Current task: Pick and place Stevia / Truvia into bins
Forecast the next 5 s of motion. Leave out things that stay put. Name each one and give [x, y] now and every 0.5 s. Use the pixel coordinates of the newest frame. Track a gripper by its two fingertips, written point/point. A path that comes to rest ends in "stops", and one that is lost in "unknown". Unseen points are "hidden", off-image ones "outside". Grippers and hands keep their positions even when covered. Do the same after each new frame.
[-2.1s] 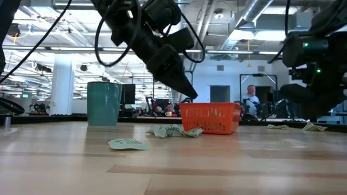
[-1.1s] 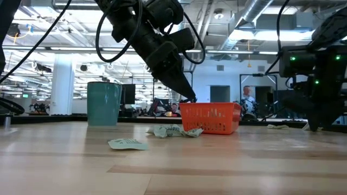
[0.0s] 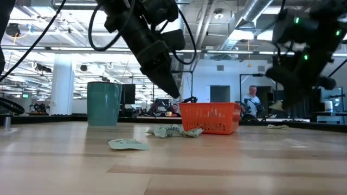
crumpled sweetener packet: [279, 106] [237, 73] hidden hidden hidden hidden hidden hidden hidden hidden hidden
crumpled sweetener packet: [158, 130] [158, 130] [158, 130] [159, 130] [163, 128] [162, 129] [162, 129] [162, 129] [162, 129] [162, 130] [162, 122]
robot's left gripper: [178, 97]/[178, 96] [159, 99]/[157, 99] [150, 110]/[144, 110] [151, 116]/[150, 113] [156, 134]/[158, 132] [154, 135]/[155, 137] [153, 120]/[147, 127] [165, 120]/[152, 127] [174, 126]/[160, 134] [167, 138]/[157, 141] [161, 134]/[161, 134]
robot's right gripper: [284, 109]/[284, 109] [243, 76]/[244, 76] [231, 91]/[232, 92] [229, 84]/[230, 86] stops

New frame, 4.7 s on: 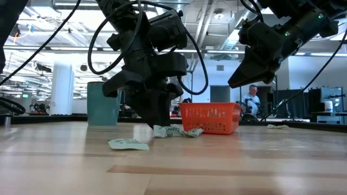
crumpled sweetener packet: [162, 130] [162, 116] [187, 80] [219, 78] [216, 95] hidden hidden hidden hidden hidden hidden
robot's left gripper: [165, 139]/[159, 140] [160, 120]/[160, 120] [185, 84]/[185, 84] [220, 84]/[220, 84] [217, 96]/[217, 96] [213, 99]/[211, 99] [182, 66]/[179, 62] [168, 66]/[163, 63] [165, 70]/[160, 67] stops
robot's right gripper: [229, 84]/[230, 87] [229, 84]/[230, 86] [228, 84]/[230, 86] [231, 92]/[234, 94] [235, 97]/[239, 98] [239, 102]/[243, 102] [238, 92]/[241, 92] [259, 100]/[262, 100] [272, 115]/[273, 114] [274, 121]/[274, 119] [272, 122]/[272, 120]

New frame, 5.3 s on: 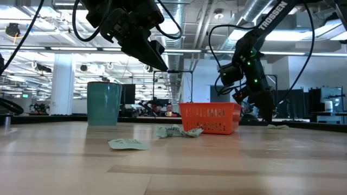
crumpled sweetener packet: [278, 127] [278, 127] [277, 127] [265, 111] [224, 79] hidden hidden hidden hidden hidden hidden
green printed sweetener packet: [171, 131] [171, 131] [171, 131] [171, 131] [171, 131] [171, 131] [171, 131] [171, 131] [173, 125] [176, 110] [180, 94]
robot's left gripper: [166, 69]/[162, 66] [167, 69]/[162, 66] [167, 69]/[162, 66] [167, 69]/[162, 66] [165, 66]/[159, 62] [162, 100]/[155, 96] [160, 122]/[157, 118] [163, 128]/[161, 128] [168, 133]/[166, 136] [164, 135]/[163, 136] [163, 110]/[163, 110]
robot's right gripper: [270, 123]/[270, 121] [280, 127]/[280, 125] [280, 129]/[280, 129] [267, 115]/[267, 115] [220, 79]/[220, 79] [212, 75]/[212, 76] [232, 86]/[233, 87] [255, 78]/[256, 77] [265, 63]/[267, 62] [264, 60]/[267, 59] [268, 72]/[272, 70]

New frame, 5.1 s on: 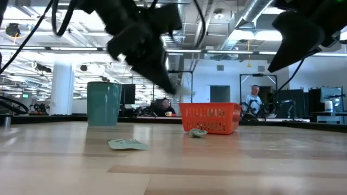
green printed sweetener packet: [181, 91] [207, 78] [210, 93] hidden hidden hidden hidden hidden hidden hidden hidden
green printed sweetener packet: hidden hidden hidden hidden hidden hidden hidden hidden [317, 131] [276, 93] [238, 83]
robot's left gripper: [174, 95]/[174, 95] [203, 77]/[203, 77] [207, 96]/[207, 96] [201, 90]/[202, 88] [190, 82]/[189, 79] [190, 82]/[189, 79] [189, 82]/[189, 80] [189, 83]/[189, 80] [187, 85]/[186, 82] [155, 102]/[152, 100] [134, 99]/[122, 95]
robot's right gripper: [270, 71]/[274, 70] [272, 68]/[276, 68] [271, 68]/[274, 68] [278, 73]/[281, 73] outside outside outside outside outside [312, 97]/[312, 97] [237, 87]/[237, 87]

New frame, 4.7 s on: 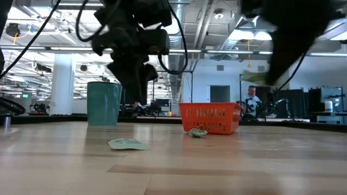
green printed sweetener packet: [259, 78] [223, 86] hidden hidden hidden hidden hidden hidden hidden hidden hidden
flat green sweetener packet: [128, 144] [128, 144] [128, 144] [128, 144] [128, 144] [129, 145] [141, 132] [187, 84] [214, 55] hidden hidden
robot's left gripper: [144, 104]/[139, 101] [135, 92]/[120, 90] [134, 90]/[118, 87] [129, 93]/[113, 90] [133, 120]/[113, 121] [127, 143]/[104, 147] [130, 142]/[128, 142] [165, 85]/[165, 85] [208, 71]/[208, 71] [201, 92]/[201, 91] [193, 83]/[186, 80]
robot's right gripper: [269, 84]/[269, 84] [231, 90]/[231, 89] [222, 94]/[225, 90] [223, 61]/[227, 59] [261, 39]/[265, 41] [281, 42]/[284, 46] [278, 44]/[282, 48] [278, 48]/[281, 51] [278, 45]/[280, 48] stops

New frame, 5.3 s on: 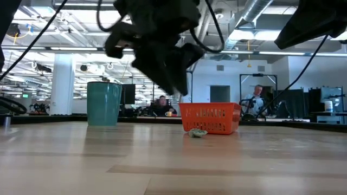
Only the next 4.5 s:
small crumpled sweetener packet: [197, 133] [197, 133] [197, 133] [197, 133] [195, 133] [193, 130] [197, 108] [223, 74] hidden hidden
robot's left gripper: [186, 93]/[173, 94] [209, 112]/[197, 118] [199, 122]/[185, 128] [203, 129]/[189, 135] [201, 137]/[188, 142] [190, 141]/[190, 141] [193, 112]/[193, 112] [226, 75]/[226, 75] [215, 89]/[215, 89] [181, 77]/[180, 73]

